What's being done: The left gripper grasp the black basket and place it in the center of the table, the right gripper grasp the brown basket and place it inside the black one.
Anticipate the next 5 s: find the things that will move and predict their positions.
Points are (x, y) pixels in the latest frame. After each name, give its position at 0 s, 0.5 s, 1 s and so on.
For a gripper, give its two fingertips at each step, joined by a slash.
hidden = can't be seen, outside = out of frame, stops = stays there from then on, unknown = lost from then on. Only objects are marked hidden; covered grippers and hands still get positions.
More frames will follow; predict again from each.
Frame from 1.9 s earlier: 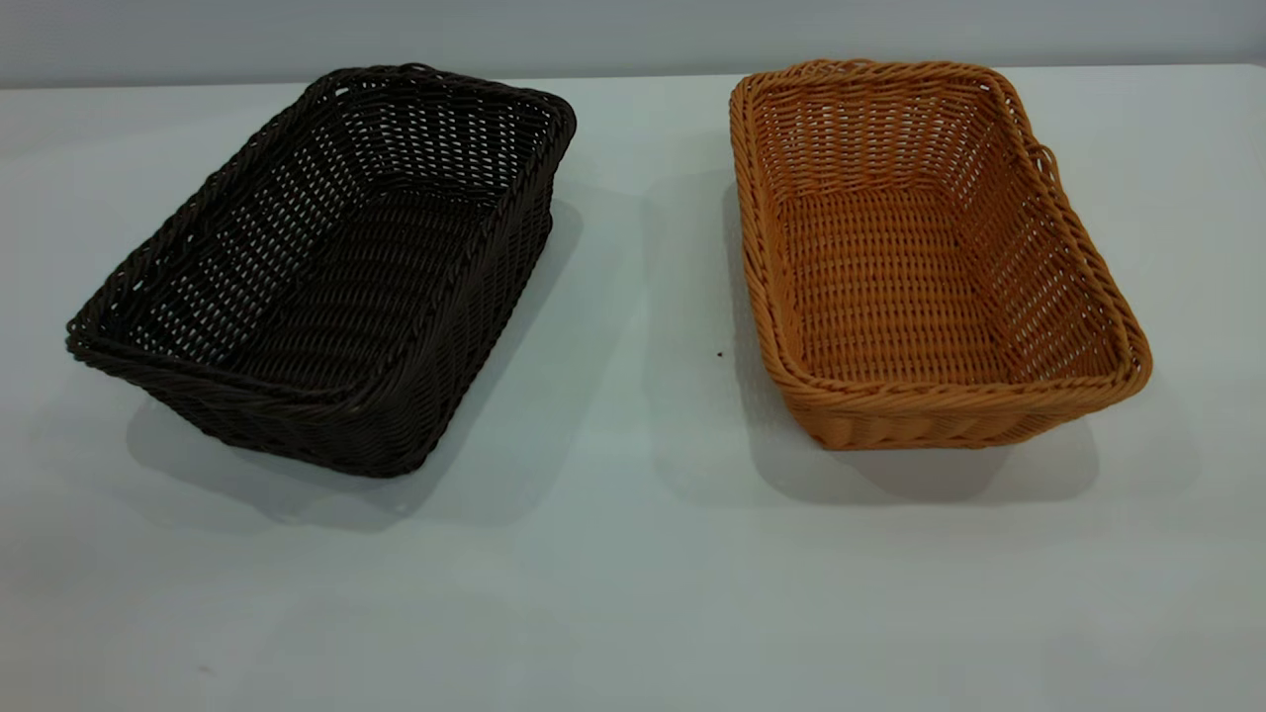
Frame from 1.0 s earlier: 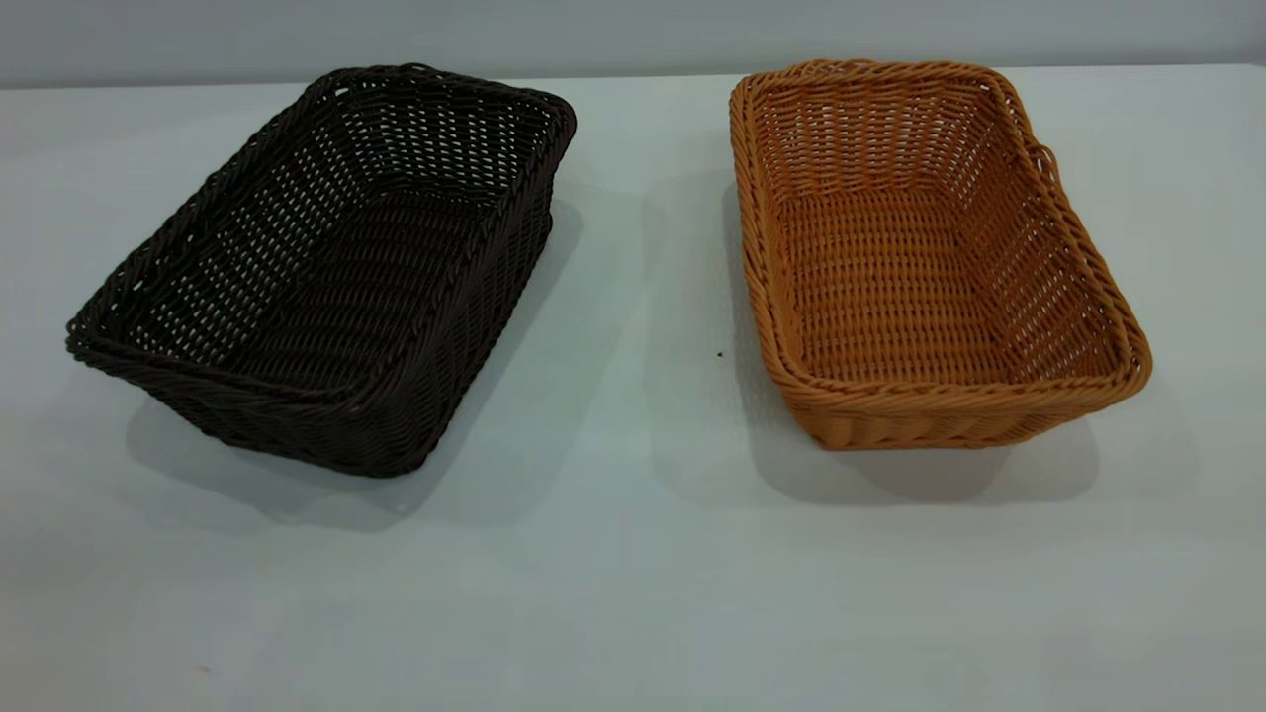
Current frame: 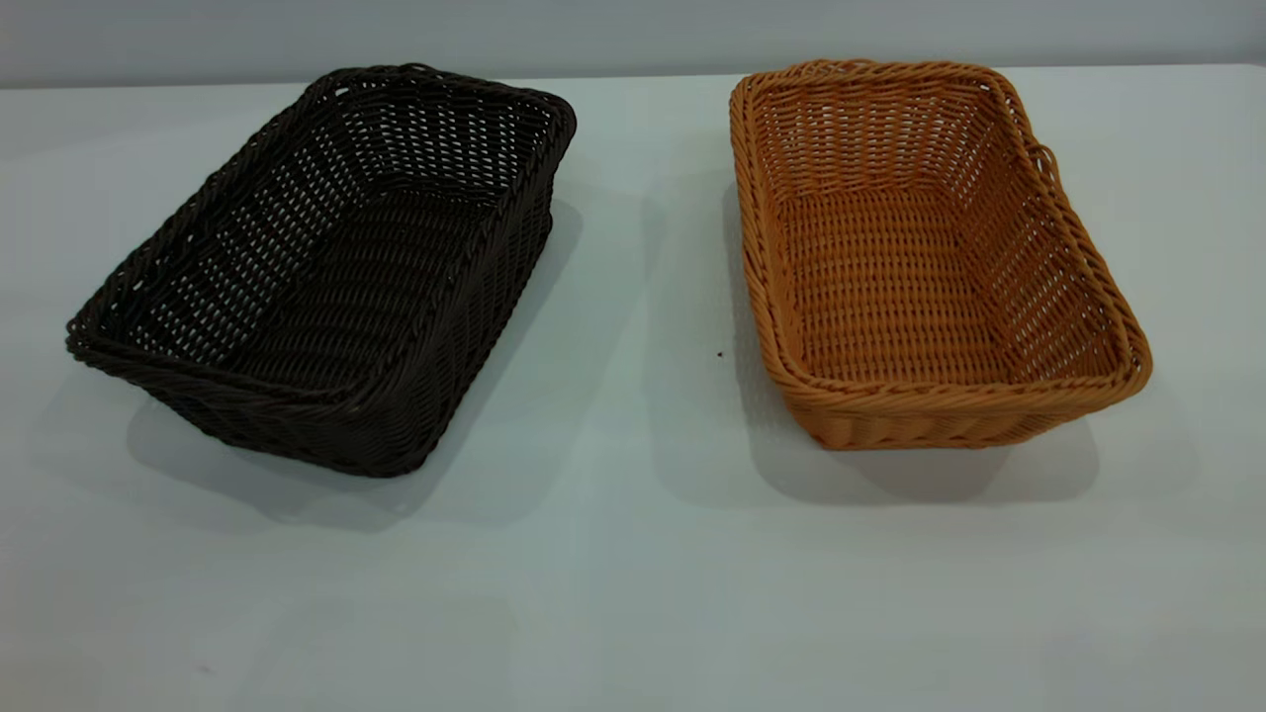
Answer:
black wicker basket: (336, 271) (336, 271) (336, 271) (336, 271) (336, 269) (338, 235) (316, 176) (316, 176) (316, 176) (310, 182) (382, 231)
brown wicker basket: (920, 259) (920, 259) (920, 259) (920, 259) (920, 259) (920, 259) (920, 259) (919, 259) (903, 246) (875, 219) (1052, 4)
robot's left gripper: outside outside outside/(115, 7) (177, 150)/(240, 161) (242, 222)/(280, 229) (258, 180)/(268, 183) (238, 78)/(248, 81) (238, 77)/(248, 80) (238, 77)/(248, 80) (237, 82)/(247, 86) (377, 112)/(382, 121)
robot's right gripper: outside outside outside outside outside outside (1068, 262)/(1153, 357) (957, 351)/(1006, 447) (936, 377)/(966, 451) (985, 350)/(991, 361) (1116, 105)/(1118, 117)

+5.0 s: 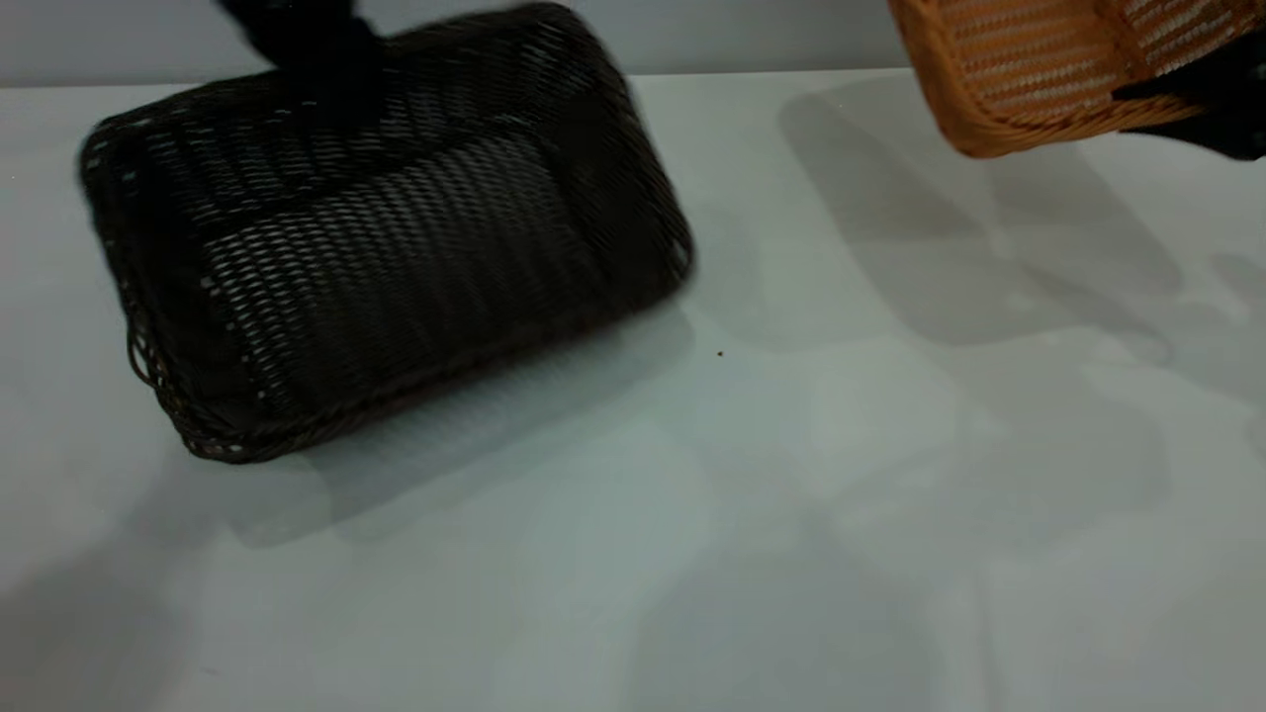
black wicker basket: (382, 231) (564, 324) (612, 367) (639, 392) (639, 392) (639, 392) (639, 396) (639, 400) (643, 407) (672, 395) (686, 386)
brown wicker basket: (1052, 4) (1098, 0) (1102, 0) (1045, 28) (911, 90) (778, 153) (712, 237) (663, 316) (665, 327) (686, 319) (700, 311)
robot's left gripper: (377, 112)/(382, 121) (601, 196)/(602, 207) (669, 237)/(669, 255) (671, 165)/(681, 242) outside/(337, 2) outside outside outside outside outside/(273, 27) outside
robot's right gripper: (1116, 105)/(1118, 117) (1179, 83)/(1181, 95) (1183, 69)/(1184, 81) (1179, 69)/(1180, 81) (1191, 74)/(1195, 87) (1049, 177)/(1059, 188) (913, 279)/(926, 287) (912, 333)/(924, 338) (915, 362)/(927, 367) (927, 261)/(953, 266) (908, 181)/(992, 193)

